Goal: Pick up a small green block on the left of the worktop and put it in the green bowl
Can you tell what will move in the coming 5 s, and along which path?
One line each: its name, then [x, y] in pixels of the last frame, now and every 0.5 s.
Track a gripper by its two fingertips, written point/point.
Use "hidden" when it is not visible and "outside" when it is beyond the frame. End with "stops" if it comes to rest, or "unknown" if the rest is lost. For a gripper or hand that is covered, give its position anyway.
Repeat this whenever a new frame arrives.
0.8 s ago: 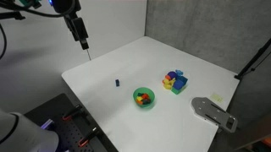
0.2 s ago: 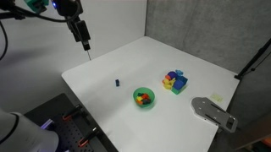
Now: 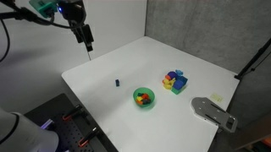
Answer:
gripper: [90, 52]/[81, 44] [98, 55]/[88, 48] [105, 63]/[95, 56] [110, 73]/[100, 67] [116, 76]/[106, 71] [119, 75]/[110, 71] [119, 77]/[109, 73] [121, 79]/[111, 76] [121, 80]/[111, 79] [121, 82]/[113, 81] [120, 81]/[116, 81]

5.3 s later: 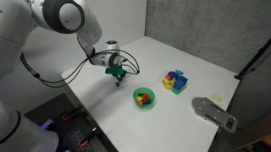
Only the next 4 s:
small dark blue block: [120, 79] [127, 75] [139, 76] [146, 83] [143, 89] [141, 95] stops
gripper: [122, 80]/[118, 79] [129, 75]/[125, 75] [141, 75]/[137, 75] [148, 83]/[144, 82] [149, 87]/[139, 82] [137, 83]/[128, 76] [128, 77]/[119, 69] [117, 62]/[108, 55] [114, 49]/[104, 42]

